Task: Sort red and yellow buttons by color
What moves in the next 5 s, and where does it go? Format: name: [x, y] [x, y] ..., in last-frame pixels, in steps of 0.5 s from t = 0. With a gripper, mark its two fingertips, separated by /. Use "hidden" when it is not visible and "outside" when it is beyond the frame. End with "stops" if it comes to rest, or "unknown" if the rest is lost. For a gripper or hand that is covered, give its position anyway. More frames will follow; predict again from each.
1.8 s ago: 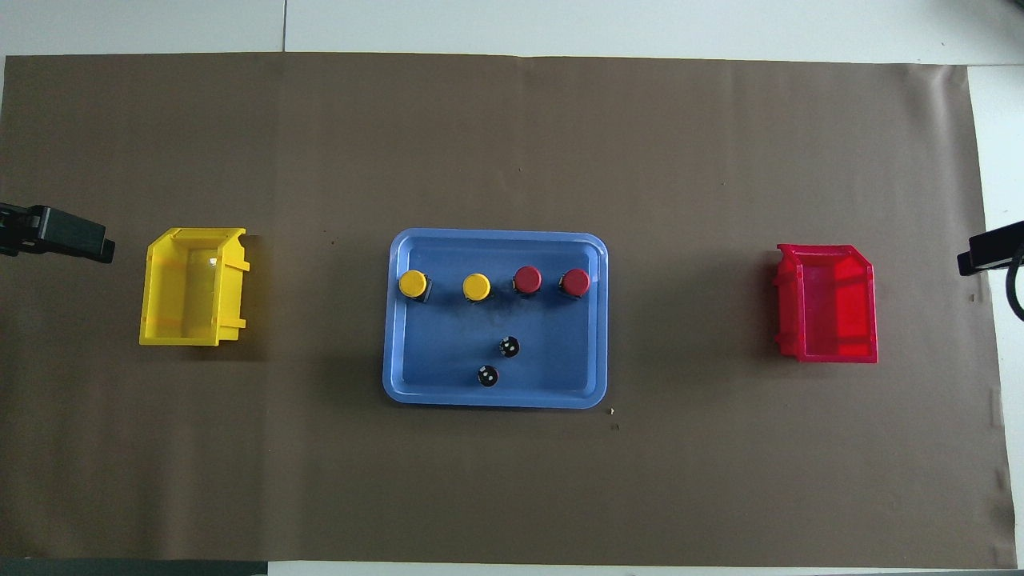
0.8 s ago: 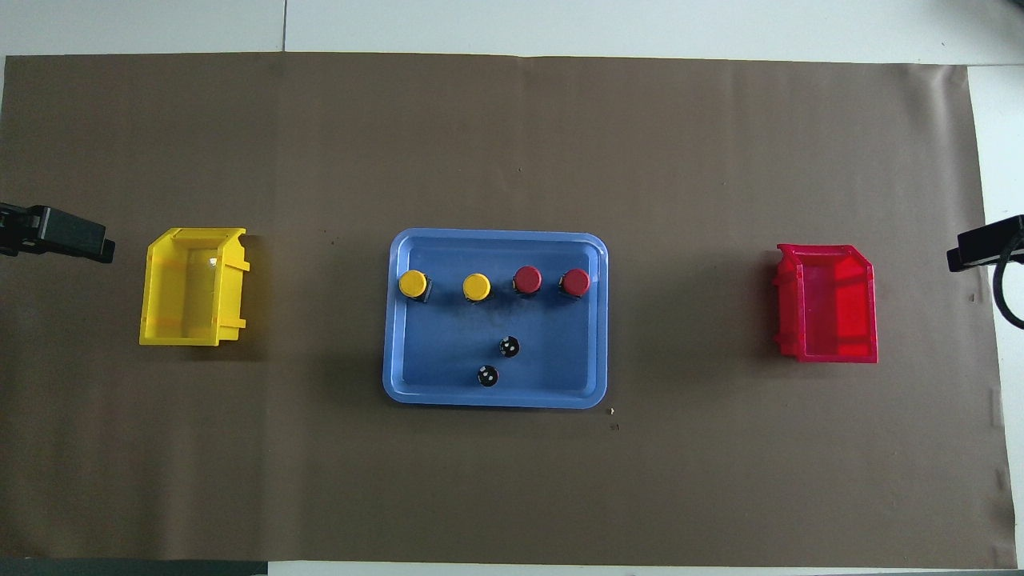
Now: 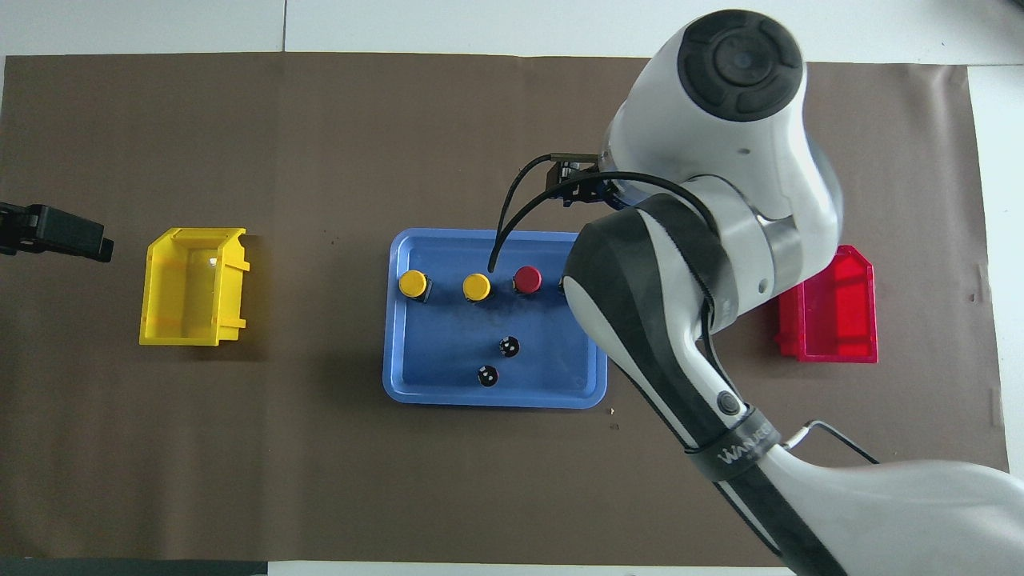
red button: hidden [574, 282] [574, 282] [574, 282] [574, 282] hidden [760, 254] [824, 289] [842, 312] [832, 321] [830, 325]
robot's left gripper: [99, 249]/[9, 244] [93, 252]/[4, 248] [97, 263]/[9, 259] [100, 268]/[12, 264] [93, 269]/[6, 266] [100, 259]/[14, 257] [312, 261]/[265, 268] [408, 268]/[367, 276] [427, 272]/[380, 282] [435, 278]/[390, 288] [426, 276]/[403, 282]
robot's right gripper: [642, 205]/[570, 198] [625, 254]/[561, 248] [615, 272]/[560, 268] [607, 274]/[558, 271] [602, 281]/[563, 279] [597, 278]/[571, 277] [755, 243]/[723, 247] [897, 288]/[867, 295] [874, 304]/[846, 311] [846, 317]/[821, 323] [853, 315]/[815, 324]

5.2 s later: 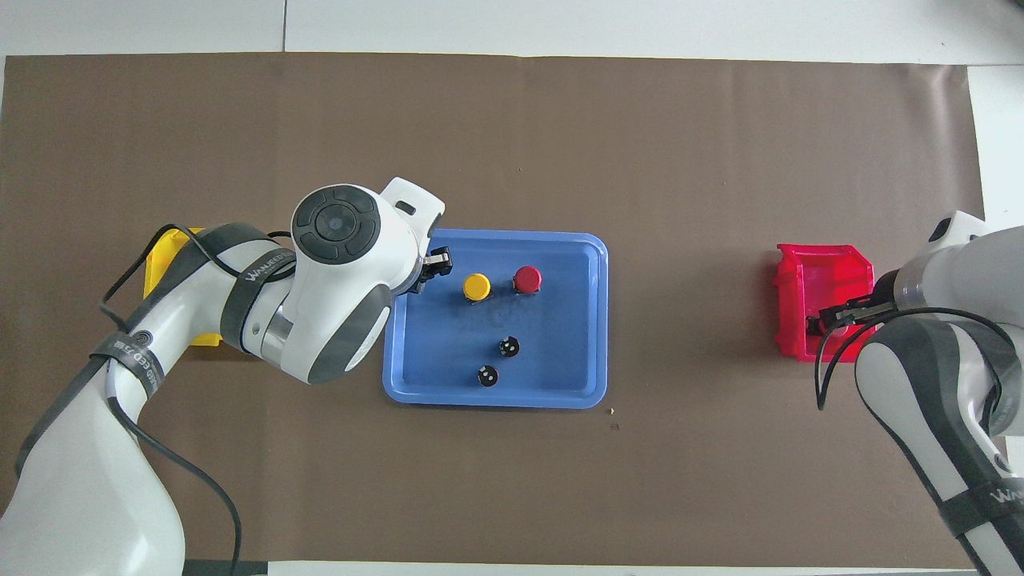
red button: [526, 280] [526, 280] hidden hidden [526, 280] hidden hidden hidden [796, 253] [844, 265] [835, 278]
yellow button: hidden [299, 251] [179, 242] [176, 278] [180, 308] [182, 315] [182, 315] [182, 315] hidden [182, 315] [182, 315]
robot's left gripper: [420, 272]/[397, 279] [312, 243]/[286, 247] [177, 234]/[150, 234] [176, 272]/[152, 270] [187, 306]/[164, 304] [193, 313]/[170, 311] [194, 308]/[158, 304] [171, 273]/[101, 266] [385, 263]/[320, 272] [487, 267]/[429, 283] [498, 276]/[443, 292]
robot's right gripper: [867, 306]/[827, 316] [748, 227]/[685, 230] [541, 237]/[481, 235] [547, 245]/[501, 243] [551, 259]/[509, 257] [550, 269]/[510, 268] [542, 271]/[517, 271] [602, 250]/[574, 250] [843, 236]/[811, 241] [857, 249]/[829, 256] [857, 262]/[830, 269]

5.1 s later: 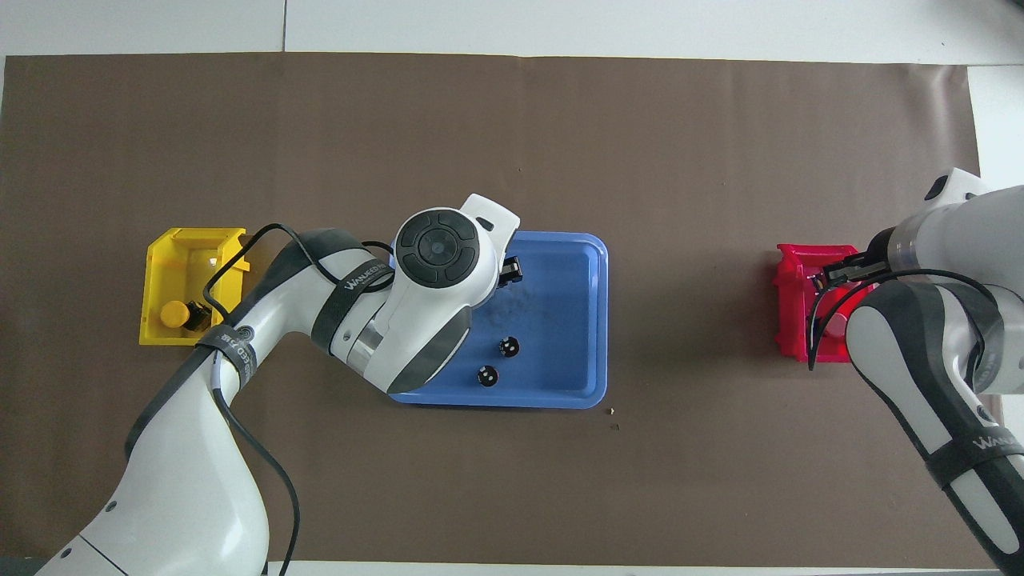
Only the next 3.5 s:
yellow button: hidden hidden hidden [269, 242] [186, 239] [179, 247] [187, 254] [190, 256]
robot's left gripper: [496, 276]/[445, 291] [486, 278]/[460, 286] [463, 260]/[437, 269] [273, 229]/[242, 232] [141, 222]/[110, 221] [175, 239]/[148, 238] [196, 248]/[170, 248] [203, 248]/[162, 247]
robot's right gripper: [855, 263]/[828, 270] [836, 273]/[811, 280] [855, 269]/[813, 280] [937, 242]/[863, 258] outside/[951, 257] outside/[992, 258] outside/[981, 257] outside/[979, 257]

